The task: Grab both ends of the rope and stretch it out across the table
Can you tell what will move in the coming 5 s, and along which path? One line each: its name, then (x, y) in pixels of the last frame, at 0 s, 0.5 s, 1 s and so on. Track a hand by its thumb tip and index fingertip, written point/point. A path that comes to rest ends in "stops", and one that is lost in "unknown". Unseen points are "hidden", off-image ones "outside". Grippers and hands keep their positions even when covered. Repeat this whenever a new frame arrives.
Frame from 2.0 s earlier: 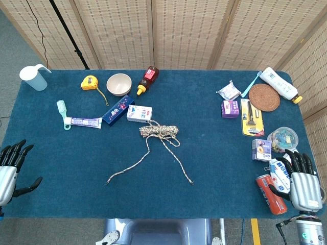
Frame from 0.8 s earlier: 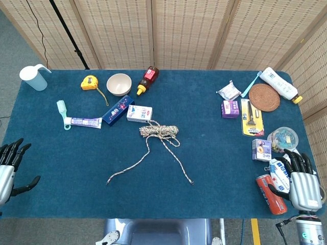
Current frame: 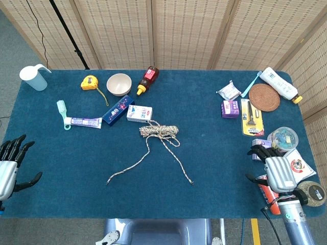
left robot hand: (41, 173)/(34, 142) (46, 166)/(40, 135) (44, 163)/(37, 132) (39, 163)/(33, 134) (37, 165)/(29, 135) (36, 165)/(28, 136) (36, 165)/(28, 136) (38, 165)/(31, 135) (39, 164)/(33, 135) (39, 163)/(33, 134) (41, 163)/(35, 133)
right robot hand: (246, 175)/(248, 154) (212, 170)/(209, 152) (195, 177)/(190, 158) (186, 181)/(178, 163) (184, 182)/(176, 165) (185, 180)/(178, 164) (189, 176)/(184, 159) (197, 166)/(192, 150) (201, 160)/(197, 149) (201, 160)/(198, 152) (202, 160)/(200, 150)

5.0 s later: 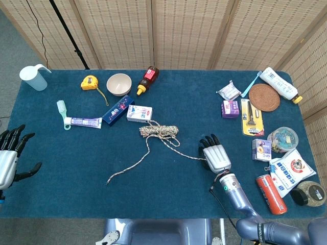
left robot hand: (41, 163)/(35, 133) (40, 163)/(34, 133) (39, 163)/(33, 133) (38, 163)/(32, 133) (43, 164)/(39, 134) (77, 164)/(87, 146) (97, 175)/(112, 163) (103, 177)/(117, 170) (109, 180)/(120, 174) (111, 181)/(122, 175) (106, 178)/(116, 172)
right robot hand: (202, 160)/(200, 150) (202, 161)/(201, 152) (203, 161)/(202, 153) (203, 160)/(202, 154) (202, 160)/(201, 155) (201, 160)/(200, 156) stops

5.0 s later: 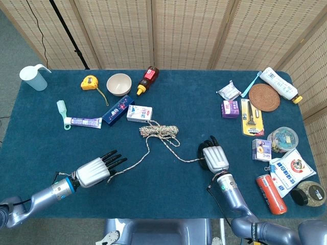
left robot hand: (106, 178)/(116, 172) (109, 180)/(119, 174) (110, 180)/(120, 174) (112, 181)/(122, 174) (115, 182)/(124, 174) (114, 181)/(124, 174) (111, 180)/(121, 173) (110, 180)/(120, 172) (109, 180)/(121, 172) (110, 178)/(120, 171) (110, 176)/(125, 167)

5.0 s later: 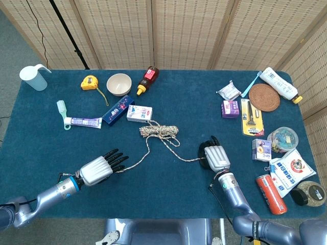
beige braided rope bundle: (158, 140) (158, 140) (158, 140) (158, 140) (158, 140) (158, 140) (157, 139) (155, 139) (152, 139) (149, 141) (147, 144)
left robot hand: (110, 176)/(125, 167) (111, 178)/(120, 173) (111, 176)/(117, 172) (110, 175)/(116, 170) (109, 175)/(114, 170) (108, 173)/(113, 168) (100, 168)/(103, 163) (83, 162)/(85, 157) (61, 157)/(63, 151) (31, 154)/(32, 149) (12, 152)/(12, 148)
right robot hand: (200, 160)/(199, 157) (200, 160)/(199, 157) (200, 160)/(199, 157) (200, 160)/(199, 157) (200, 160)/(199, 157) (200, 160)/(199, 157) (201, 159)/(200, 155) (206, 154)/(206, 151) (219, 148)/(219, 144) (241, 142)/(241, 138) (258, 141)/(258, 137)

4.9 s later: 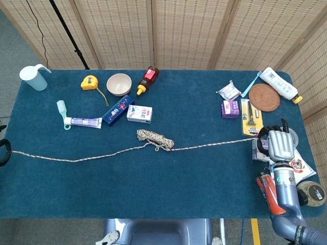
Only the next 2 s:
left robot hand: (10, 153)/(10, 149) (21, 150)/(21, 144) (62, 146)/(63, 141) (66, 163)/(73, 129) (40, 173)/(39, 138)
right robot hand: (259, 140)/(259, 136) (255, 142)/(255, 138) (229, 148)/(229, 143) (229, 155)/(228, 126) (253, 161)/(259, 131)

